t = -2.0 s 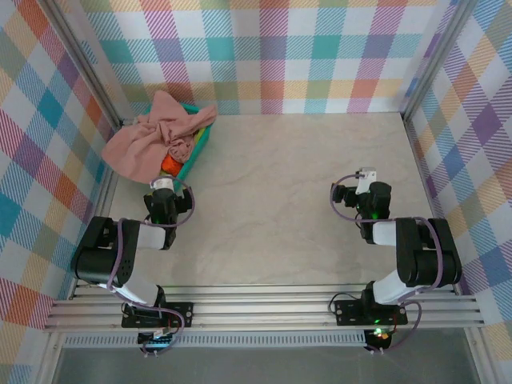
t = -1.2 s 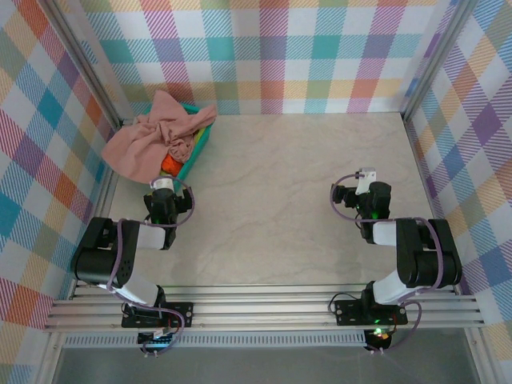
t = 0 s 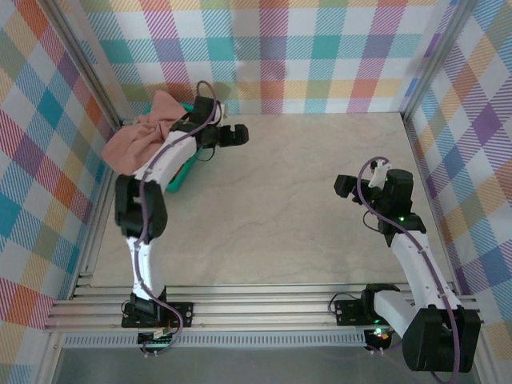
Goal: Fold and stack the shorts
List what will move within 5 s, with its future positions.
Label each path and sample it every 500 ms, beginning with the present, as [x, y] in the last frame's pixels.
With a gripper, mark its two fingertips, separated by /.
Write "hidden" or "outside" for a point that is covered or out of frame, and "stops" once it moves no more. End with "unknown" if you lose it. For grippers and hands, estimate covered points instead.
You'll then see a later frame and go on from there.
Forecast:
pink shorts: [155, 136] [150, 136] [138, 137] [138, 137] [138, 137] [138, 137] [138, 137] [138, 137] [138, 137] [140, 134] [170, 98]
teal plastic basket: [166, 145] [159, 144] [147, 142] stops
robot's left gripper: [220, 140]/[244, 137] [217, 135]/[240, 131] [193, 121]/[216, 114] [167, 102]/[196, 101] [172, 141]/[189, 145] [168, 138]/[183, 141] [159, 135]/[180, 138] [156, 134]/[172, 136] [168, 139]/[172, 139] [162, 101]/[162, 101] [172, 19]/[172, 19]
robot's right gripper: [339, 178]/[363, 183] [337, 184]/[360, 190] [335, 185]/[358, 190] [338, 185]/[361, 192] [332, 187]/[353, 194] [331, 188]/[351, 195] [330, 189]/[350, 197] [330, 189]/[350, 198] [329, 191]/[349, 200] [331, 190]/[350, 199] [333, 185]/[353, 193]

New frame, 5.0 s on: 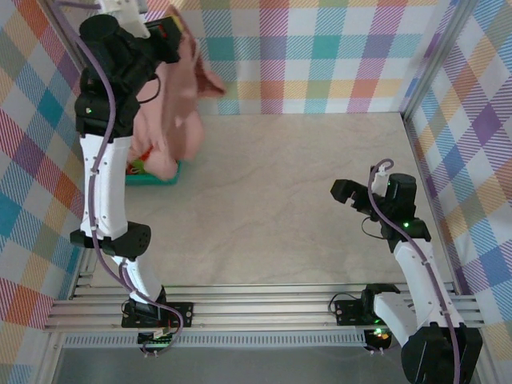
pink shorts: [170, 98] [243, 164] [267, 199] [262, 199] [262, 197] [262, 197] [245, 168] [234, 127] [238, 130] [238, 142] [286, 164]
robot's left gripper: [174, 19]/[174, 19] [260, 77]/[261, 77] [229, 172]/[229, 172] [215, 170]/[215, 170] [212, 167]/[213, 167] [212, 165]/[212, 165] [194, 101]/[194, 101] [184, 43]/[184, 43] [192, 82]/[192, 82] [250, 143]/[250, 143] [311, 190]/[336, 206]
robot's right gripper: [333, 184]/[354, 193] [338, 170]/[360, 175] [315, 183]/[338, 181] [279, 210]/[295, 197] [266, 212]/[284, 195] [280, 196]/[282, 193] [292, 131]/[294, 130] [277, 128]/[279, 127] [285, 94]/[286, 94] [278, 71]/[280, 71] [346, 109]/[365, 115]

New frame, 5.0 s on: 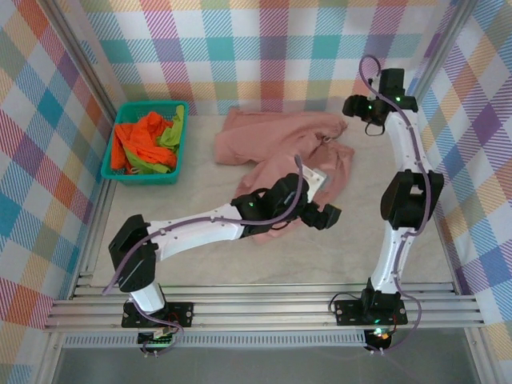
pink shorts: [286, 164] [295, 167] [296, 163] [294, 162] [289, 160] [278, 169] [276, 172] [276, 172] [276, 172] [274, 171] [270, 169]
robot's left gripper: [311, 191]/[336, 207] [265, 191]/[289, 195] [285, 234]/[309, 241] [290, 240]/[298, 243] [275, 234]/[275, 234] [214, 217]/[236, 219] [218, 241]/[232, 226] [229, 251]/[239, 237] [232, 249]/[238, 241] [223, 228]/[223, 228] [209, 227]/[209, 227]
robot's right gripper: [346, 109]/[364, 114] [338, 145]/[358, 155] [352, 157]/[371, 170] [349, 160]/[368, 174] [348, 165]/[366, 178] [345, 184]/[356, 195] [345, 161]/[354, 170] [345, 161]/[353, 170] [345, 161]/[353, 170] [344, 163]/[352, 171] [328, 157]/[340, 162]

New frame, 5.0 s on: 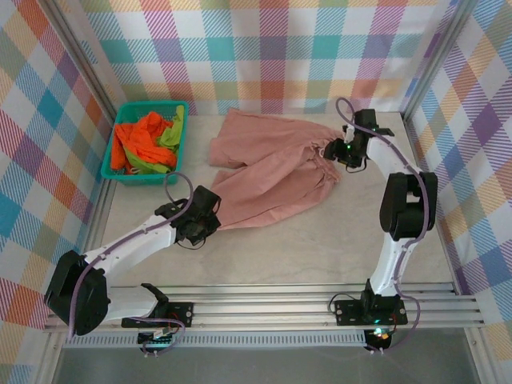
pink shorts: [270, 169] [270, 169] [269, 170] [267, 158] [266, 146] [265, 134] [247, 67] [259, 131] [268, 182] [269, 190] [272, 175]
robot's left gripper: [209, 227]/[209, 227] [208, 229]/[208, 229] [208, 230]/[208, 230] [186, 171]/[187, 171] [142, 85]/[142, 85] [180, 69]/[181, 69] [131, 17]/[131, 16] [175, 136]/[175, 135] [172, 197]/[172, 197] [179, 167]/[179, 167] [205, 111]/[205, 111]
robot's right gripper: [327, 157]/[340, 161] [324, 171]/[336, 172] [323, 175]/[326, 175] [337, 136]/[338, 136] [359, 89]/[360, 89] [324, 72]/[325, 72] [350, 18]/[350, 18] [335, 112]/[336, 112] [340, 197]/[340, 197] [344, 223]/[344, 223] [355, 184]/[356, 184]

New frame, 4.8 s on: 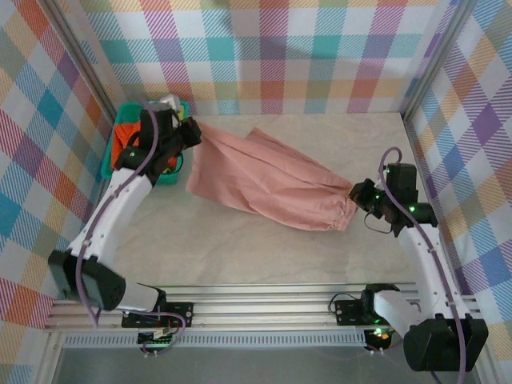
pink shorts: [268, 179] [277, 170] [285, 177] [285, 177] [275, 187] [265, 198] [264, 199] stops
robot's left gripper: [195, 126]/[195, 126] [219, 104]/[219, 104] [225, 107]/[243, 100] [242, 120]/[263, 111] [237, 170]/[257, 161] [211, 214]/[232, 201] [222, 163]/[243, 149] [214, 181]/[234, 168] [214, 170]/[235, 157] [219, 219]/[241, 209] [215, 223]/[237, 214]
robot's right gripper: [353, 192]/[353, 192] [358, 183]/[358, 183] [365, 167]/[379, 180] [329, 154]/[345, 172] [331, 166]/[347, 183] [321, 164]/[337, 179] [314, 177]/[329, 193] [315, 195]/[330, 213] [325, 183]/[344, 197] [338, 195]/[359, 201] [332, 200]/[347, 205]

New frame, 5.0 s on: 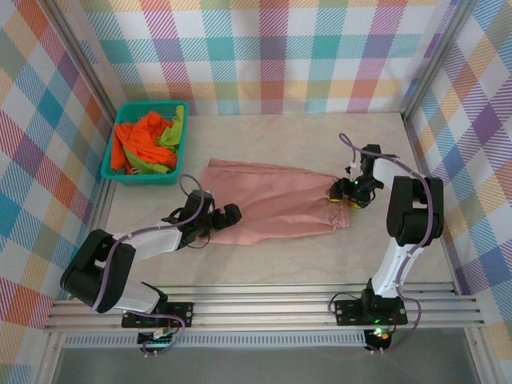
pink shorts: [266, 202] [266, 202] [308, 199] [314, 199] [320, 198] [322, 198] [318, 198] [317, 198] stops
robot's left gripper: [215, 223]/[237, 214] [212, 224]/[234, 214] [204, 207]/[226, 197] [225, 214]/[247, 206] [265, 221]/[278, 217] [286, 229]/[288, 228] [289, 228]/[290, 228] [287, 228]/[299, 225] [265, 203]/[284, 192] [289, 163]/[303, 145] [290, 175]/[303, 156]
robot's right gripper: [332, 200]/[347, 205] [338, 201]/[341, 202] [377, 172]/[378, 172] [371, 150]/[372, 150] [344, 163]/[345, 162] [334, 169]/[335, 168] [311, 178]/[313, 177] [278, 185]/[293, 185] [295, 152]/[312, 170] [290, 182]/[298, 204] [290, 190]/[296, 214]

